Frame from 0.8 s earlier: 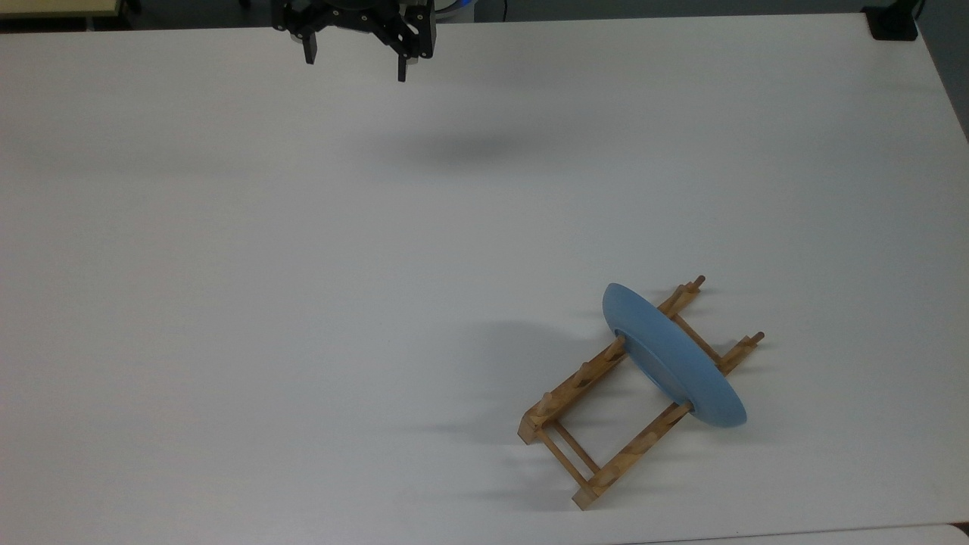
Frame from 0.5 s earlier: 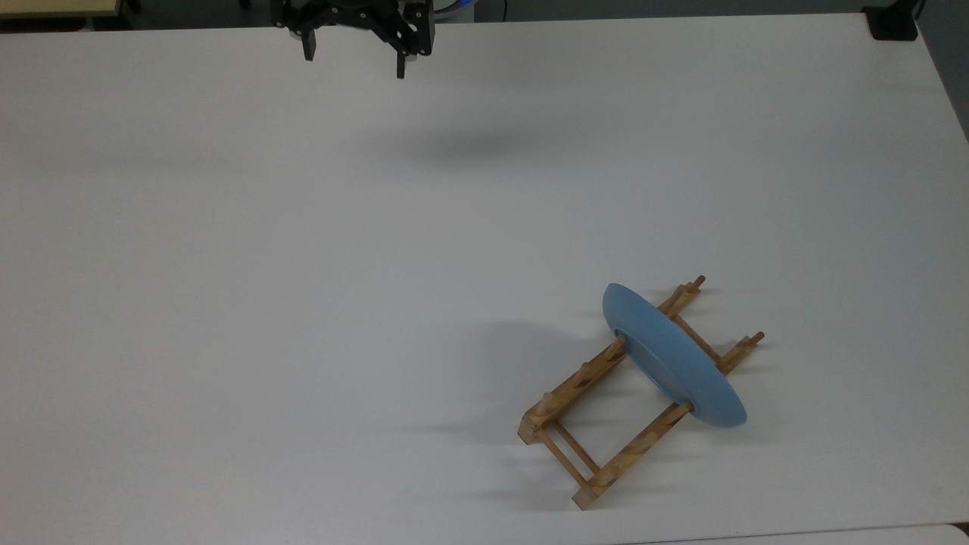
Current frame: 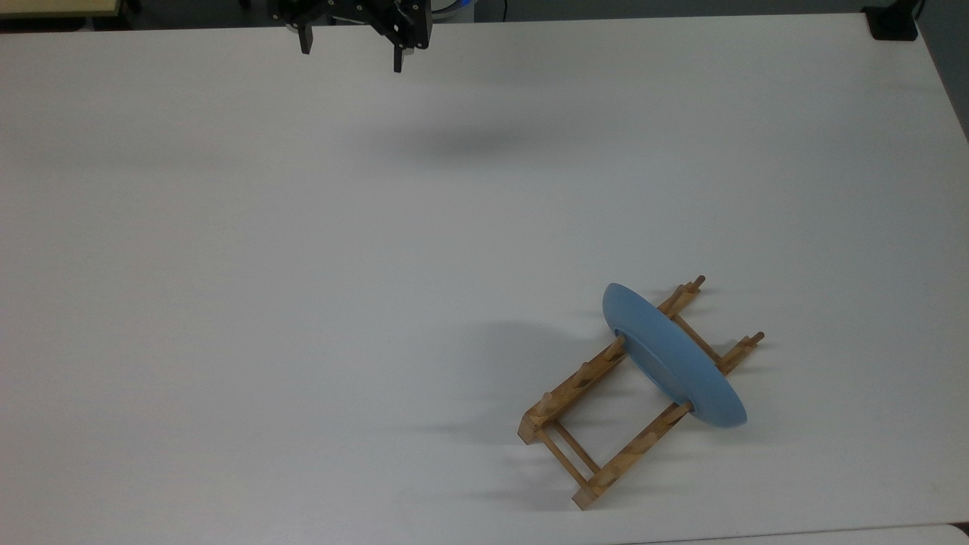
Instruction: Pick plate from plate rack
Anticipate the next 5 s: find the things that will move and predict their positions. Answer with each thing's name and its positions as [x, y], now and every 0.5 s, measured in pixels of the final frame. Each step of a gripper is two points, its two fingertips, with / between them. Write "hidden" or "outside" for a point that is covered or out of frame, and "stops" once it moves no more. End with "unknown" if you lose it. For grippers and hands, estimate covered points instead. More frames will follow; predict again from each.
gripper: [313, 48]/[396, 66] [316, 49]/[399, 66] [336, 63]/[421, 75] [439, 131]/[527, 139] [531, 208]/[614, 224] [568, 254]/[635, 275] [592, 276]/[651, 295] [602, 284]/[644, 298] [600, 293]/[635, 304] [610, 300]/[624, 305] [612, 304]/[617, 305]

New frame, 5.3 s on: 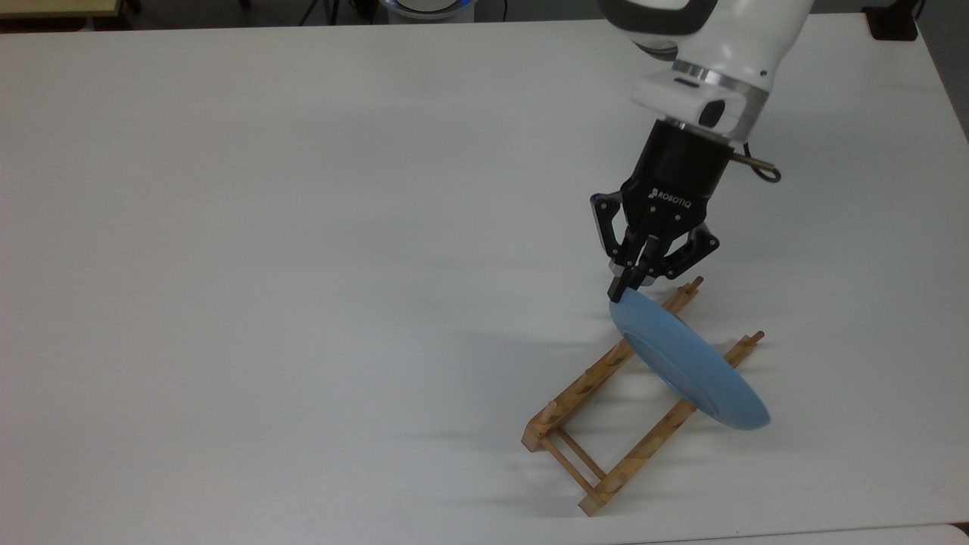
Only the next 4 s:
blue plate: [689, 360] [723, 321] [691, 303] [657, 251] [572, 185] [514, 143] [479, 140] [462, 146] [462, 147]
gripper: [616, 301]/[621, 303] [630, 257]/[637, 259] [598, 238]/[605, 240] [572, 206]/[579, 207] [494, 173]/[499, 172] [447, 159]/[451, 156] [422, 174]/[425, 171] [412, 184]/[419, 174] [368, 193]/[421, 163]

